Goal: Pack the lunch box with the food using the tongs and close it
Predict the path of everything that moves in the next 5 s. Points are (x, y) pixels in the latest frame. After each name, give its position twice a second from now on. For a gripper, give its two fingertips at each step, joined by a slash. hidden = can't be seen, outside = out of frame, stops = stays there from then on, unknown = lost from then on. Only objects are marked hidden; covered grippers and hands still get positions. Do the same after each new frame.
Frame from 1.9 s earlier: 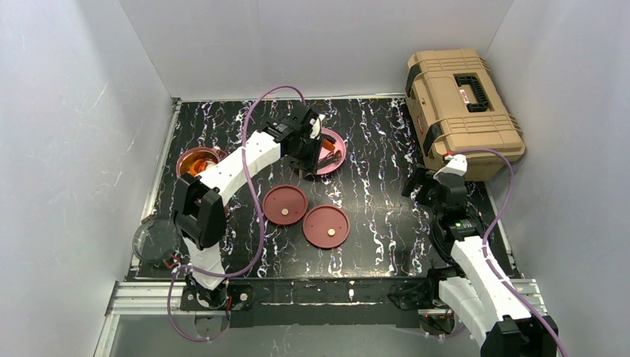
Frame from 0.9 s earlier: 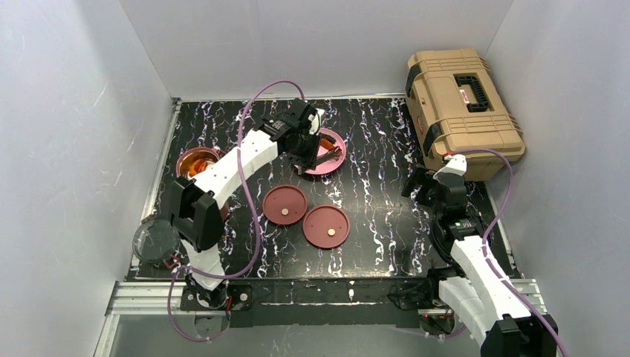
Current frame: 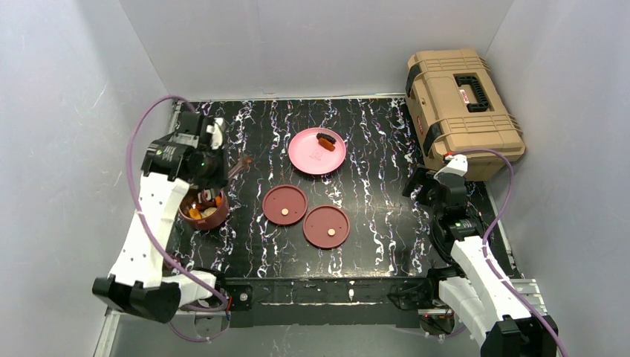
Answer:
dark tongs: (228, 174) (203, 194) (196, 203) (198, 204) (232, 189) (292, 165) (312, 157) (319, 153) (320, 153) (316, 155) (313, 159)
reddish-brown food piece: (247, 161) (219, 185) hidden hidden hidden hidden hidden hidden hidden hidden hidden
dark spiky food piece: (326, 137) (326, 137) (326, 137) (326, 137) (326, 137) (326, 137) (327, 138) (327, 138) (326, 139) (322, 141) (319, 148)
robot's left gripper: (219, 184)/(227, 184) (189, 204)/(197, 204) (190, 212)/(198, 213) (192, 212)/(202, 212) (211, 186)/(219, 186) (288, 168)/(295, 169) (302, 162)/(311, 162) (307, 161)/(317, 161) (311, 162)/(319, 162) (305, 165)/(313, 166) (299, 168)/(307, 169)

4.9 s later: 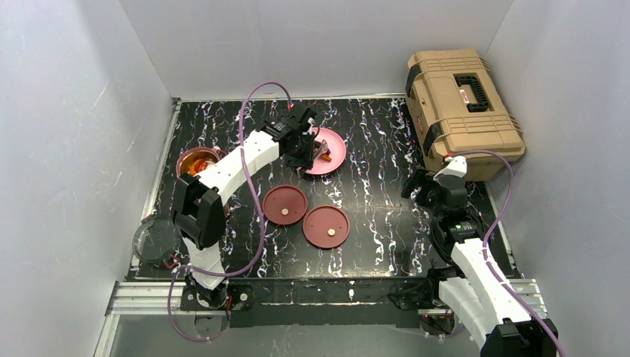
dark tongs: (313, 159) (309, 163) (307, 160) (307, 160) (311, 161) (313, 159) (312, 157) (306, 150) (257, 146) (206, 164) (191, 168)
dark spiky food piece: (319, 147) (320, 155) (322, 156) (324, 157) (323, 156) (325, 154) (329, 154) (324, 148) (278, 139) (221, 158) (205, 161)
robot's left gripper: (300, 166)/(308, 168) (298, 172)/(305, 173) (296, 162)/(302, 162) (296, 169)/(303, 170) (298, 174)/(307, 174) (304, 168)/(311, 168) (303, 165)/(309, 165) (297, 156)/(303, 157) (252, 153)/(259, 153) (189, 173)/(196, 171) (187, 172)/(194, 170)

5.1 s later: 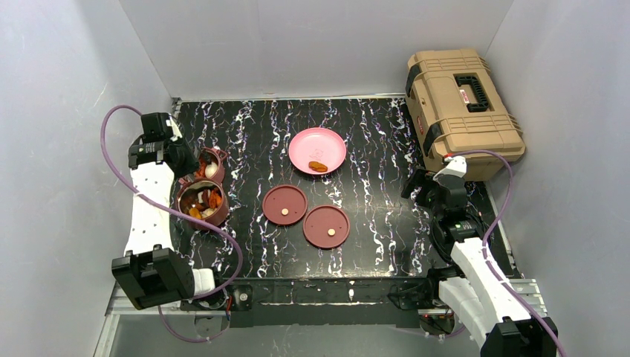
dark tongs: (190, 168) (191, 167) (213, 159) (236, 151) (288, 163) (297, 169) (303, 171) (307, 167) stops
robot's left gripper: (188, 172)/(194, 169) (188, 173)/(197, 170) (189, 174)/(197, 171) (223, 163)/(232, 162) (276, 179)/(285, 179) (287, 182)/(295, 183) (289, 182)/(297, 182) (293, 180)/(300, 180) (295, 175)/(303, 176) stops

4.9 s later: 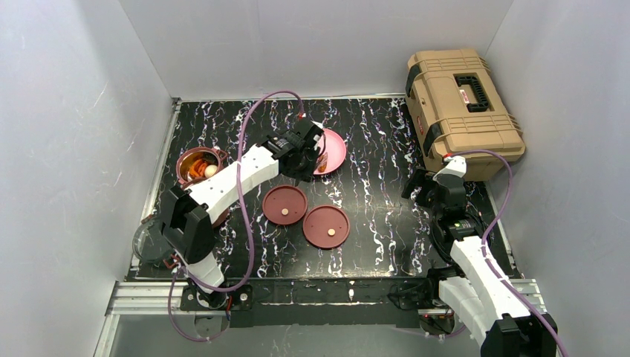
dark tongs: (311, 169) (311, 169) (311, 169) (309, 167) (310, 164) (283, 151) (259, 151) (237, 156) (193, 200) (191, 203) (196, 200)
orange-brown food piece: (323, 163) (322, 162) (321, 162) hidden (317, 164) (295, 141) (274, 138) (255, 144) (211, 197) stops
robot's left gripper: (296, 174)/(304, 178) (298, 176)/(306, 179) (300, 177)/(308, 181) (296, 177)/(302, 181) (298, 172)/(305, 175) (275, 155)/(282, 157) (261, 157)/(268, 159) (228, 167)/(236, 167) (184, 193)/(193, 193) (175, 206)/(185, 206) (186, 201)/(195, 201)

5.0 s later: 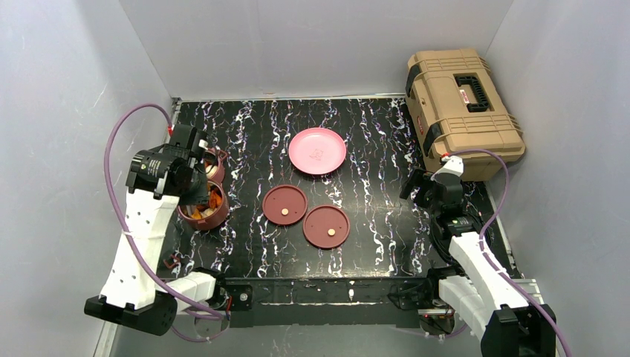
dark tongs: (197, 200) (198, 202) (197, 202) (196, 201) (203, 193) (224, 174) (244, 155) (260, 146) (263, 150) (267, 154) (272, 160)
robot's left gripper: (186, 201)/(195, 201) (183, 206)/(192, 207) (178, 208)/(193, 208) (177, 208)/(191, 209) (185, 196)/(197, 197) (224, 169)/(235, 171) (247, 153)/(257, 154) (252, 159)/(261, 160) (255, 160)/(265, 161) (254, 165)/(266, 167) (250, 157)/(272, 160)

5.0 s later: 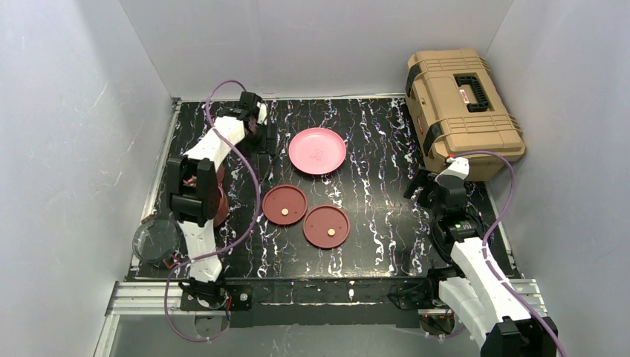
reddish-brown food piece: hidden (205, 198) (205, 198) (205, 198) (205, 198) (205, 198) hidden hidden hidden hidden (254, 197)
orange-brown food piece: hidden (213, 199) (213, 199) (213, 199) (213, 199) (213, 199) (217, 198) hidden hidden hidden (264, 205)
maroon lunch box bowl: (204, 205) (204, 205) (204, 205) (204, 205) (204, 205) (205, 205) (211, 203) (226, 202) (245, 202) (253, 204) (253, 204)
smaller maroon round lid: (285, 204) (285, 204) (285, 204) (285, 204) (285, 204) (285, 204) (285, 204) (285, 204) (291, 202) (297, 196) (297, 196)
robot's left gripper: (249, 155)/(271, 158) (225, 159)/(253, 160) (213, 190)/(239, 188) (218, 195)/(233, 194) (217, 192)/(228, 191) (220, 192)/(225, 192) (228, 195)/(230, 195) (244, 197)/(246, 198) (263, 203)/(265, 204) (269, 208)/(272, 210) (258, 184)/(277, 197)
robot's right gripper: (410, 183)/(436, 191) (410, 183)/(436, 192) (409, 183)/(436, 192) (409, 183)/(436, 191) (409, 184)/(435, 192) (408, 184)/(435, 192) (408, 185)/(435, 193) (408, 185)/(435, 193) (408, 185)/(435, 192) (408, 185)/(435, 192) (397, 187)/(418, 192)

